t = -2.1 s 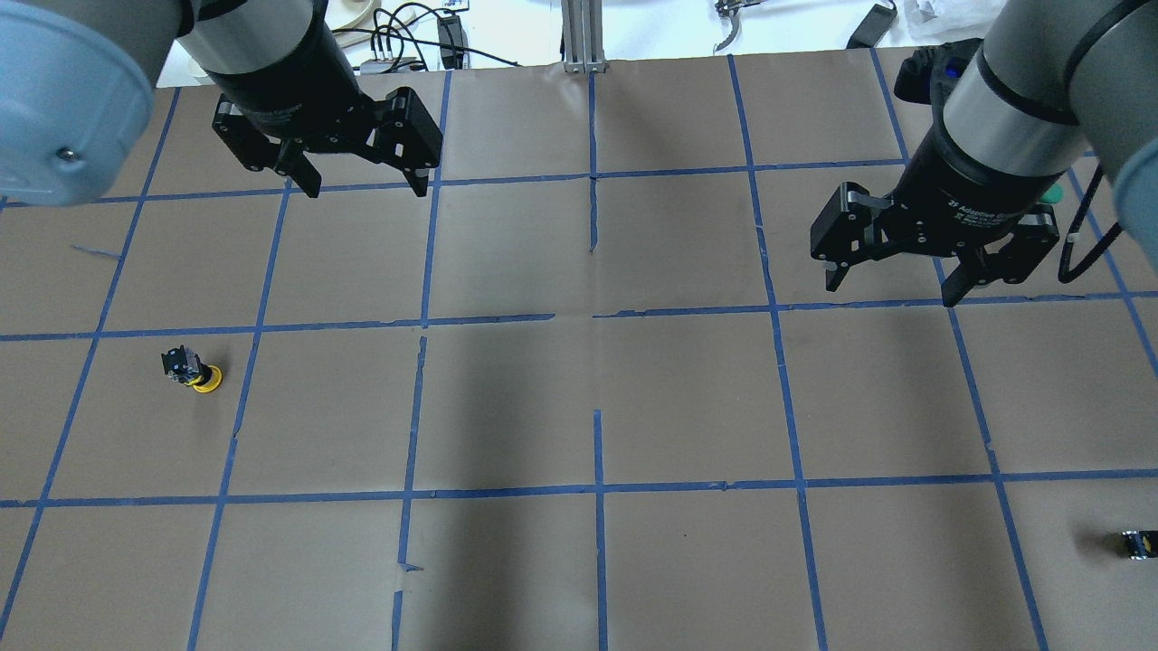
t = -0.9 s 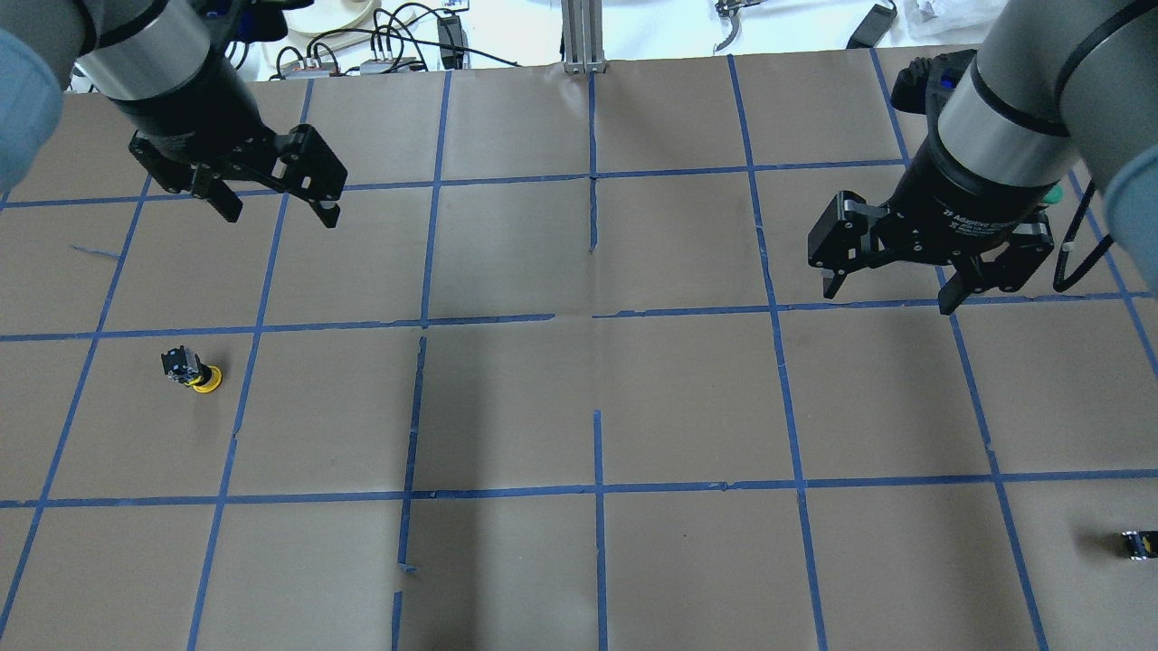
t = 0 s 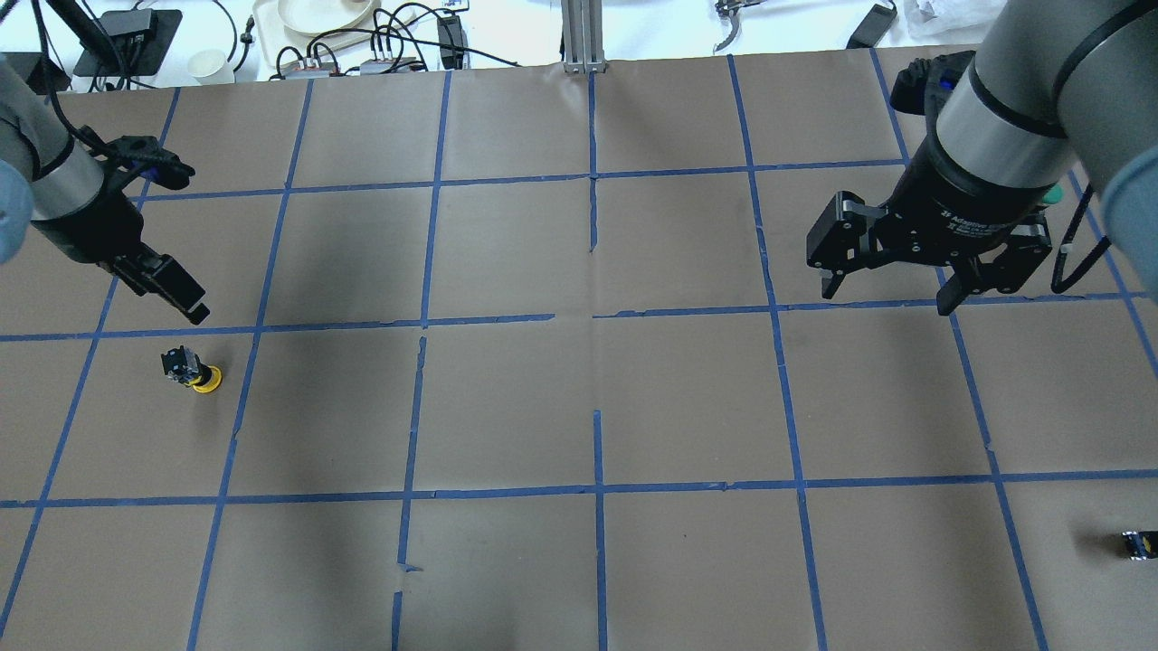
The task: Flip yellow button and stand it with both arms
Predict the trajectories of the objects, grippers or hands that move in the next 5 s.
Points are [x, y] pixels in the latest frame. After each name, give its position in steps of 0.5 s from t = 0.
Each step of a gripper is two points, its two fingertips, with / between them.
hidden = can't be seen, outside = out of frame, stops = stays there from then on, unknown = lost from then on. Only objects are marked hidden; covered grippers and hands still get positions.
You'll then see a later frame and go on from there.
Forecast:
yellow push button: [192, 371] [192, 371] [192, 371] [192, 371] [192, 371] [190, 372] [254, 359] [363, 349] [448, 329] [608, 275] [689, 255]
robot's left gripper: [150, 291]/[202, 316] [171, 298]/[185, 351] [181, 328]/[184, 382] [186, 343]/[186, 396] [177, 353]/[178, 396] [170, 366]/[171, 389] [228, 354]/[230, 376] [350, 354]/[352, 370] [457, 332]/[458, 340] [597, 292]/[598, 295] [714, 268]/[716, 270]
robot's right gripper: [832, 289]/[943, 302] [829, 290]/[940, 304] [829, 292]/[941, 305] [829, 293]/[941, 306] [828, 299]/[939, 312] [829, 298]/[939, 311] [827, 292]/[937, 307] [785, 247]/[883, 282] [760, 170]/[833, 237] [738, 153]/[796, 235] [735, 176]/[789, 255]

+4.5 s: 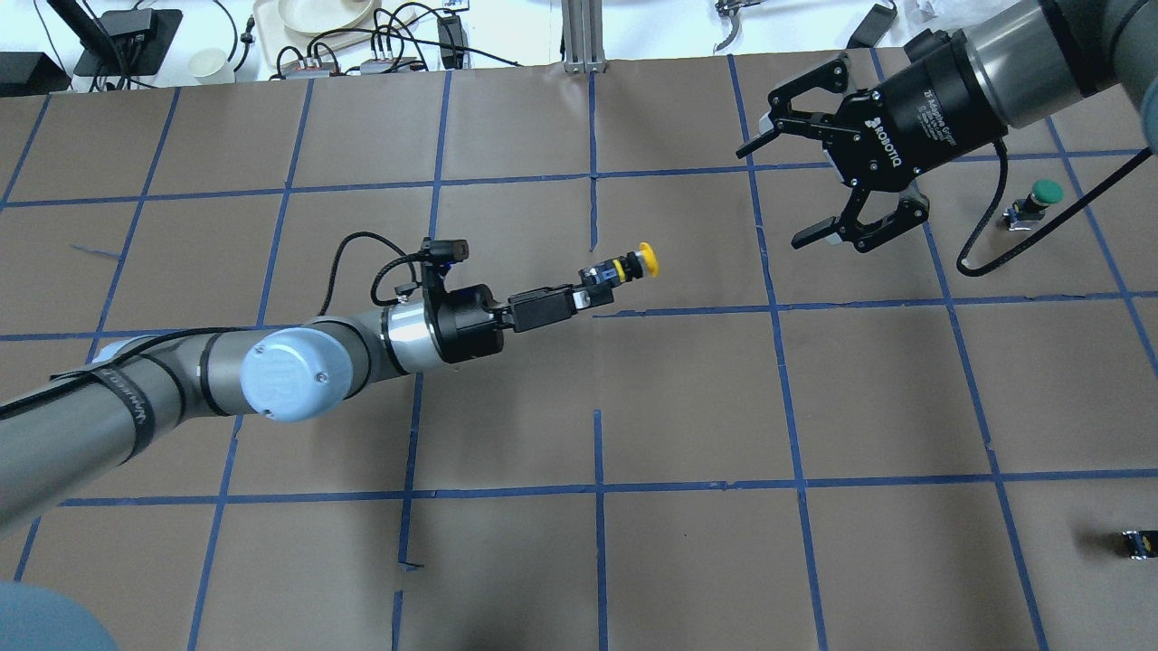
yellow push button: [619, 271] [694, 254] [748, 242] [753, 242] [755, 240] [755, 238] [758, 233] [788, 207] [865, 191] [971, 225] [1048, 269]
robot's left gripper: [606, 289]/[607, 293] [719, 267]/[722, 270] [742, 266]/[744, 270] [746, 267]/[749, 271] [748, 266]/[751, 271] [749, 265]/[752, 270] [749, 262]/[752, 268] [752, 254]/[753, 265] [724, 270]/[728, 288] [622, 283]/[636, 308] [513, 279]/[560, 300]
robot's right gripper: [737, 153]/[794, 235] [736, 177]/[790, 256] [755, 189]/[815, 265] [759, 189]/[818, 263] [749, 187]/[797, 250] [756, 205]/[782, 239] [758, 197]/[784, 232] [770, 182]/[796, 217] [855, 139]/[882, 175] [983, 170]/[1015, 191] [1075, 224]/[1100, 221]

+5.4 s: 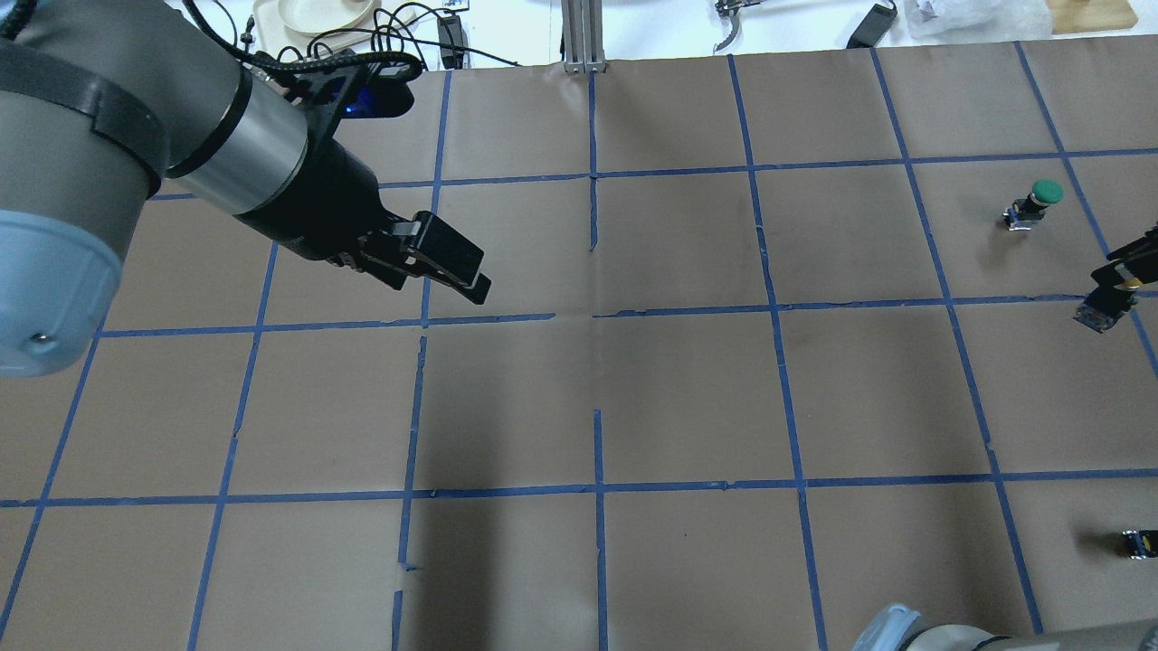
yellow push button: [1111, 298] [1117, 313] [1113, 328] [1103, 336] [1091, 343] [1082, 348] stops
robot's left gripper: [411, 282]/[485, 295] [350, 248]/[437, 247] [308, 243]/[403, 235] [290, 261]/[387, 254] [304, 265]/[400, 258] [299, 254]/[395, 248] stops
robot's right gripper: [1130, 253]/[1147, 236] [1147, 288]/[1154, 262] [1156, 307]/outside [1137, 313]/[1138, 285] [1126, 321]/[1125, 294] [1127, 328]/[1126, 288] [1147, 319]/[1153, 260] [1143, 282]/outside [1017, 261]/[1107, 244] [898, 258]/[1008, 269] [825, 283]/[937, 297]

